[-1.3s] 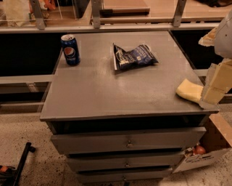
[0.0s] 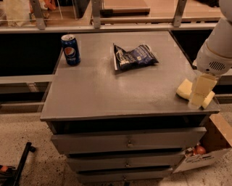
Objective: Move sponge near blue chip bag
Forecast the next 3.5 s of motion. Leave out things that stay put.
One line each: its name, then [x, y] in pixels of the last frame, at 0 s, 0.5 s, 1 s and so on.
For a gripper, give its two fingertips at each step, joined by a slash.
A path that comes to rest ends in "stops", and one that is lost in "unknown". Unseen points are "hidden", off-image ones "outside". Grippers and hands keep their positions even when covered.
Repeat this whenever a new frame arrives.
yellow sponge: [195, 93] [195, 93] [195, 93] [195, 93] [196, 91] [191, 78] [182, 63] [176, 57]
robot gripper: [193, 107]/[194, 65] [192, 106]/[195, 71] [191, 105]/[195, 77] [191, 103]/[196, 82] [193, 99]/[196, 85] [189, 86]/[192, 72] [181, 70]/[184, 57] [174, 64]/[178, 51]

